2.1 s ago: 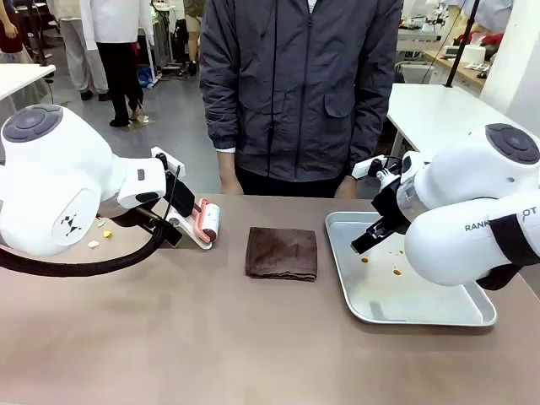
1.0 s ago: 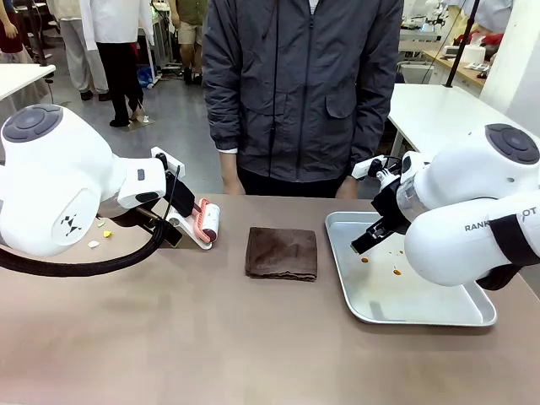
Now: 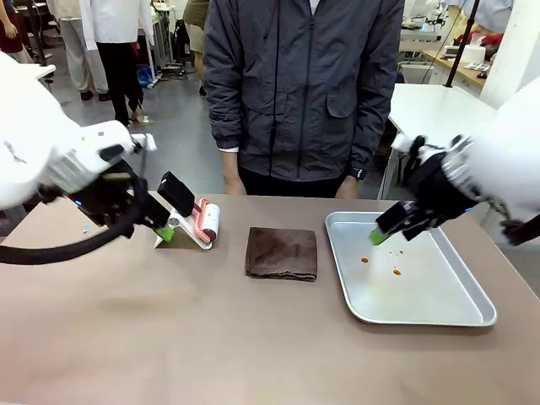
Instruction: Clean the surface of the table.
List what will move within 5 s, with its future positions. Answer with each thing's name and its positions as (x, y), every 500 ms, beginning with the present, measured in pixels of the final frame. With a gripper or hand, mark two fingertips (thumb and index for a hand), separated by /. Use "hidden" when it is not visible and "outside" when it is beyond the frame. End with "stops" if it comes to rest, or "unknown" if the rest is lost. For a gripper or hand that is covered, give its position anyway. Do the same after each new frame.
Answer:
robot's left gripper: (172, 241)/(137, 236) (109, 175)/(89, 197) outside outside outside outside/(13, 170) (131, 125)/(126, 162) (180, 161)/(159, 185) (180, 174)/(155, 193) (178, 181)/(152, 199) (169, 175)/(143, 195)
robot's right gripper: (399, 238)/(368, 241) (470, 201)/(447, 175) outside outside outside (507, 211)/(491, 176) (393, 215)/(366, 198) (336, 233)/(303, 216) (329, 235)/(296, 216) (327, 243)/(293, 229) (314, 253)/(280, 245)

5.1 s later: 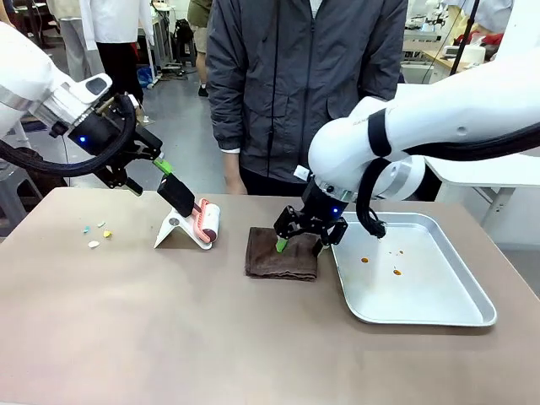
pink lint roller with black handle: (192, 210) (192, 210) (192, 210) (192, 210) (193, 210) (194, 208) (187, 194) (179, 180) (155, 171) (71, 188) (18, 225)
brown cloth: (282, 254) (282, 254) (282, 254) (282, 254) (282, 254) (283, 254) (283, 232) (283, 211) (300, 200) (387, 226) (478, 236)
robot's left gripper: (170, 174)/(144, 193) (174, 180)/(148, 198) (185, 182)/(159, 199) (187, 183)/(161, 200) (187, 186)/(168, 197) (183, 190)/(177, 194) (184, 188)/(178, 192) (184, 167)/(178, 173) (134, 146)/(132, 155) (32, 175)/(36, 185) outside
robot's right gripper: (313, 255)/(279, 248) (314, 256)/(280, 253) (318, 258)/(283, 255) (323, 260)/(287, 254) (316, 261)/(290, 257) (304, 259)/(295, 258) (301, 258)/(298, 258) (295, 224)/(293, 222) (307, 183)/(305, 180) (396, 203)/(396, 200) (495, 219)/(497, 216)

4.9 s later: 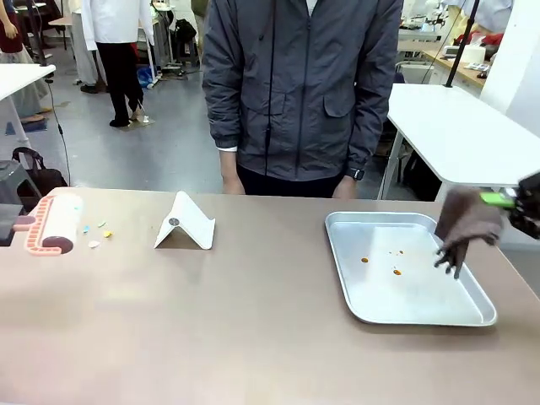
pink lint roller with black handle: (24, 224) (0, 226) (0, 228) (0, 229) (0, 229) (0, 229) (0, 229) (0, 227) (15, 226) (35, 229) (37, 231)
brown cloth: (467, 224) (513, 271) stops
hand on the left: (242, 202)/(235, 212) (242, 202)/(235, 212) (242, 201)/(234, 211) (234, 197)/(223, 206) (195, 180)/(168, 187) (165, 166)/(124, 171) (165, 167)/(126, 172) (166, 168)/(127, 173) (167, 169)/(128, 174) (167, 169)/(130, 175) (162, 169)/(126, 175)
robot's left gripper: outside outside outside outside outside outside outside outside outside (9, 221)/(5, 229) (7, 224)/(4, 232)
robot's right gripper: (480, 205)/(481, 201) (527, 258)/(529, 255) stops

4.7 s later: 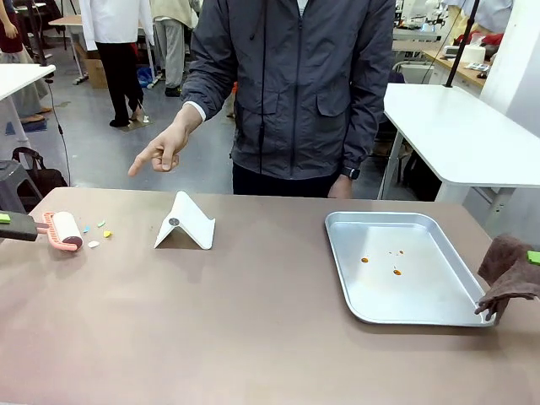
pink lint roller with black handle: (35, 230) (39, 231) (59, 225) (80, 219) (58, 190) (32, 173) (0, 196) (0, 211) (0, 221) stops
brown cloth: (510, 274) (510, 273) (510, 273) (510, 273) (510, 273) (510, 273) (510, 273) (510, 273) (510, 273) (505, 275) (491, 278)
blue paper scrap: (86, 229) (86, 229) (94, 220) (102, 212) (91, 179) (68, 162) (7, 202) (5, 216) (4, 224) stops
hand on the left: (166, 169)/(129, 175) (159, 169)/(124, 175) (184, 184)/(163, 193) (209, 200)/(202, 211) (211, 205)/(204, 216) (213, 207)/(206, 218) (219, 200)/(211, 210) (236, 201)/(227, 210) (245, 200)/(236, 210) stops
hand on the right: (330, 205)/(336, 214) (325, 205)/(331, 214) (320, 205)/(326, 214) (316, 204)/(321, 213) (322, 205)/(328, 214) (327, 206)/(332, 214) (325, 204)/(331, 213) (333, 204)/(339, 213) (339, 204)/(345, 213) stops
robot's left gripper: (6, 221)/(3, 229) (10, 224)/(7, 232) (34, 218)/(30, 226) (59, 209)/(55, 217) (61, 197)/(59, 205) outside outside outside stops
robot's right gripper: (525, 260)/(527, 258) (525, 260)/(527, 258) (525, 260)/(527, 258) (525, 260)/(527, 258) (525, 260)/(527, 258) (525, 260)/(527, 258) (525, 260)/(527, 258) (525, 260)/(527, 258) (525, 260)/(527, 258) (525, 260)/(527, 258) (514, 263)/(516, 260)

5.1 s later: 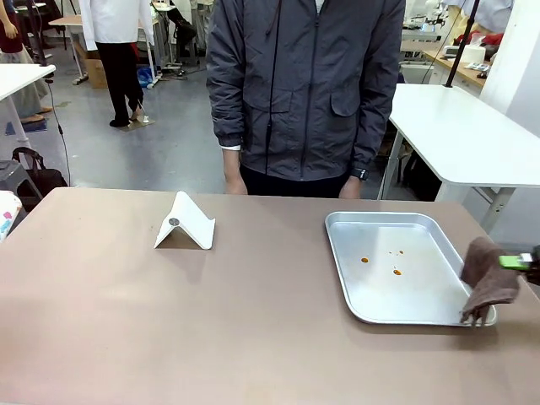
brown cloth: (489, 278) (464, 265) (451, 261) (442, 264) (437, 265) (423, 262) (396, 261) (374, 266) (365, 273) (376, 270) (391, 264)
robot's right gripper: (501, 264)/(502, 262) (463, 253)/(462, 251) (456, 246)/(454, 246) (437, 250)/(435, 250) (423, 258)/(421, 258) (412, 254)/(410, 254) (382, 254)/(380, 254) (354, 261)/(353, 261) (344, 272)/(343, 272) (346, 272)/(345, 272) (366, 259)/(365, 259)

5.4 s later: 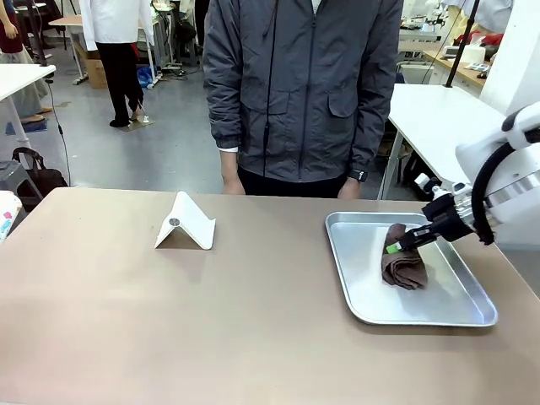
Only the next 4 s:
pink lint roller with black handle: (0, 221) (0, 221) (0, 221) (0, 221) (0, 221) (0, 221) (0, 221) (0, 206) (47, 169)
brown cloth: (403, 259) (413, 246) (422, 233) (431, 219) (431, 221) (433, 222) (433, 222) (425, 221) (376, 218)
blue paper scrap: (4, 224) (4, 224) (4, 224) (4, 224) (4, 224) (4, 224) (4, 224) (14, 210) (93, 175)
hand on the left: (242, 202)/(235, 211) (241, 202)/(234, 211) (240, 202)/(233, 211) (240, 202)/(232, 211) (235, 200)/(226, 209) (229, 198)/(221, 208) (226, 199)/(218, 208) (227, 200)/(218, 209) (231, 200)/(223, 209)
hand on the right: (340, 207)/(346, 216) (339, 206)/(345, 216) (338, 206)/(344, 215) (337, 206)/(343, 215) (330, 206)/(336, 215) (323, 206)/(329, 215) (320, 205)/(326, 215) (321, 205)/(327, 214) (327, 204)/(333, 213)
robot's right gripper: (389, 252)/(388, 252) (410, 247)/(409, 246) (408, 220)/(408, 218) (440, 201)/(442, 198) (443, 204)/(445, 201) (443, 203)/(445, 200) (443, 203)/(445, 200) (440, 204)/(442, 202) (379, 204)/(381, 201)

